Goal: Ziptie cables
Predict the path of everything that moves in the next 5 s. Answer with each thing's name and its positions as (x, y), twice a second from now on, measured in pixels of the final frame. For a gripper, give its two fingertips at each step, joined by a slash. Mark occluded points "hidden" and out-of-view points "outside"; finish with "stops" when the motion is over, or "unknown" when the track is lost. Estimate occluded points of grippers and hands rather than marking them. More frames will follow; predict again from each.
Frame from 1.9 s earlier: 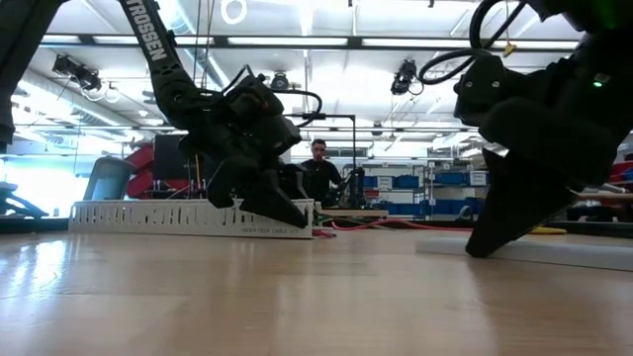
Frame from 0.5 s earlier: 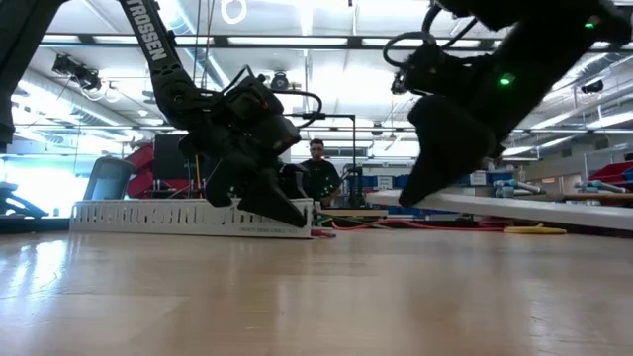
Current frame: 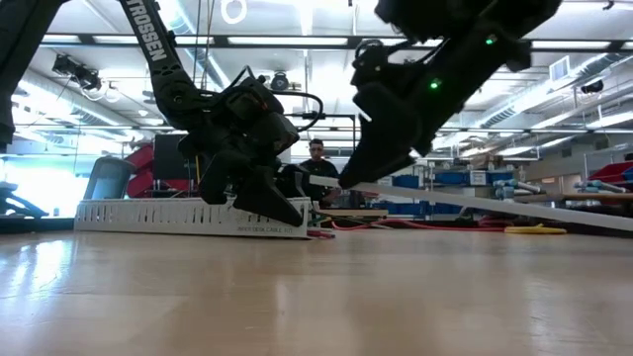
long white duct cover: (482, 204) (476, 208) (471, 219) (471, 217) (471, 217) (467, 214) (468, 214) (472, 218) stops
robot's left gripper: (317, 221)/(300, 224) (325, 213)/(310, 217) (321, 219)/(307, 223) (324, 218)/(308, 225) (311, 215)/(294, 223) (314, 214)/(295, 221) (308, 221)/(293, 228) (307, 215)/(292, 220) (306, 218)/(292, 225) (307, 200)/(293, 207) (286, 219)/(266, 225)
robot's right gripper: (342, 184)/(354, 184) (332, 185)/(341, 188) (331, 205)/(340, 206) (326, 201)/(334, 203) (326, 201)/(334, 203) (319, 193)/(327, 196) (323, 197)/(331, 200) (324, 199)/(333, 203) (336, 208)/(345, 214) stops

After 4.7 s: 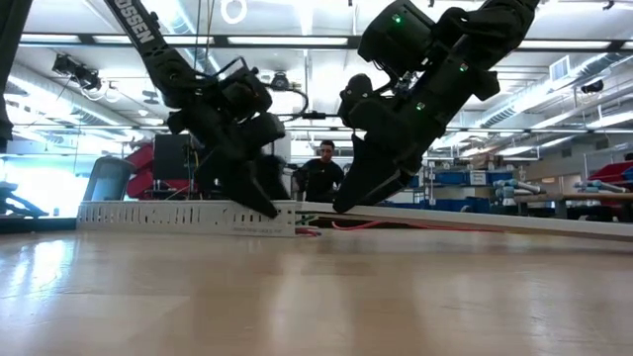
long white duct cover: (474, 220) (471, 216) (468, 212) (466, 209) (465, 208) (465, 208) (465, 208) (466, 209) (466, 210) (468, 214) (469, 216)
robot's left gripper: (295, 209)/(277, 214) (288, 216)/(270, 222) (288, 221)/(272, 225) (290, 221)/(272, 224) (295, 217)/(279, 221) (302, 212)/(283, 216) (309, 220)/(291, 224) (313, 213)/(294, 215) (312, 213)/(295, 215) (314, 212)/(299, 215) (315, 210)/(301, 213)
robot's right gripper: (336, 208)/(345, 213) (335, 207)/(344, 212) (313, 177)/(323, 185) (315, 183)/(324, 188) (314, 181)/(323, 188) (314, 182)/(323, 188) (315, 183)/(324, 189) (316, 184)/(325, 190) (322, 190)/(330, 197) (326, 195)/(335, 200) (326, 195)/(334, 198)

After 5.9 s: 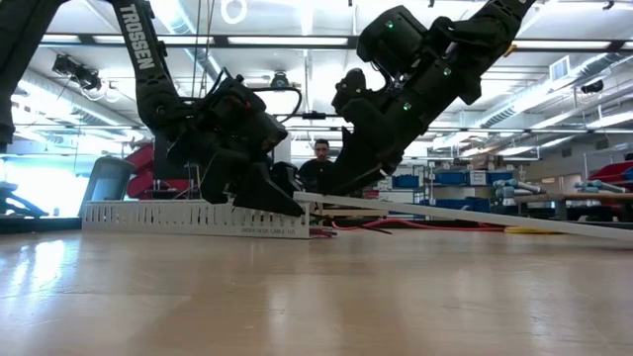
robot's right gripper: (321, 191)/(330, 195) (313, 181)/(325, 185) (313, 175)/(318, 176) (319, 185)/(319, 185) (307, 164)/(307, 164) (345, 123)/(345, 123) (355, 165)/(355, 165) (306, 167)/(306, 167) (323, 193)/(323, 193) (318, 197)/(318, 197) (319, 197)/(319, 197)

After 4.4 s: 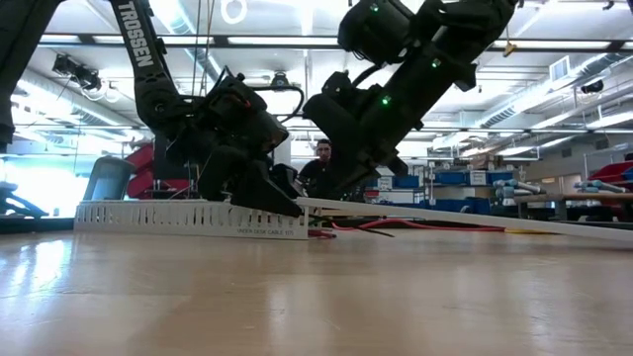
white slotted cable duct: (191, 218) (190, 218) (189, 218) (187, 218) (186, 218) stops
long white duct cover: (468, 218) (468, 218) (465, 215) (461, 212) (458, 210) (459, 216) stops
robot's left gripper: (313, 215)/(299, 216) (313, 218)/(298, 220) (310, 220)/(294, 223) (304, 223)/(287, 223) (301, 224)/(286, 224) (301, 228)/(284, 229) (293, 226)/(276, 223) (283, 227)/(267, 221) (275, 235)/(259, 231) (275, 237)/(261, 236) (278, 233)/(267, 232)
robot's right gripper: (318, 196)/(318, 196) (319, 197)/(319, 197) (319, 197)/(319, 197) (316, 197)/(316, 197) (281, 206)/(281, 206) (277, 194)/(277, 194) (270, 170)/(270, 170) (272, 166)/(272, 166) (274, 169)/(274, 169) (288, 182)/(288, 182) (304, 178)/(304, 178)

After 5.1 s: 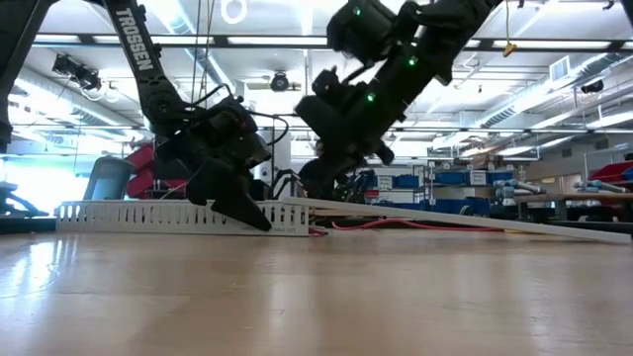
long white duct cover: (456, 220) (450, 214) (443, 208) (437, 204) (432, 204) (422, 205) (408, 206) (405, 206) stops
robot's left gripper: (279, 233)/(267, 232) (282, 232)/(270, 232) (283, 232)/(270, 232) (286, 230)/(272, 231) (287, 230)/(273, 231) (286, 219)/(274, 221) (261, 221)/(247, 219) (257, 221)/(247, 217) (260, 202)/(255, 198) (233, 164)/(227, 164) (234, 153)/(233, 148)
robot's right gripper: (311, 183)/(311, 183) (293, 200)/(293, 200) (284, 186)/(284, 186) (280, 208)/(280, 208) (279, 163)/(279, 163) (284, 157)/(284, 157) (285, 157)/(285, 157) (285, 157)/(285, 157) (284, 156)/(284, 156) (284, 156)/(284, 156) (277, 149)/(277, 149)

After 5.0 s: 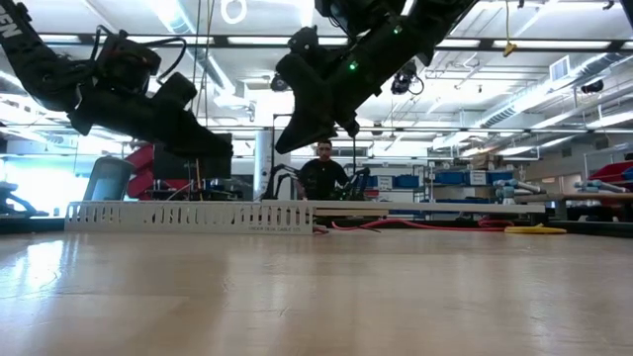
long white duct cover: (402, 207) (404, 207) (406, 207) (408, 207) (408, 207) (409, 206) (411, 203) (391, 202) (388, 204) stops
robot's left gripper: (234, 153)/(233, 148) (235, 173)/(229, 169) (245, 200)/(237, 204) (252, 202)/(246, 208) (250, 210)/(243, 219) (253, 214)/(245, 219) (258, 211)/(250, 215) (259, 211)/(252, 214) (258, 212)/(250, 216) (250, 202)/(241, 205) (223, 225)/(212, 231)
robot's right gripper: (277, 149)/(277, 149) (277, 149)/(277, 149) (277, 150)/(277, 150) (277, 151)/(277, 151) (277, 151)/(277, 151) (288, 163)/(288, 163) (295, 196)/(295, 196) (248, 171)/(248, 171) (247, 166)/(247, 166) (249, 168)/(249, 168) (253, 174)/(253, 174)

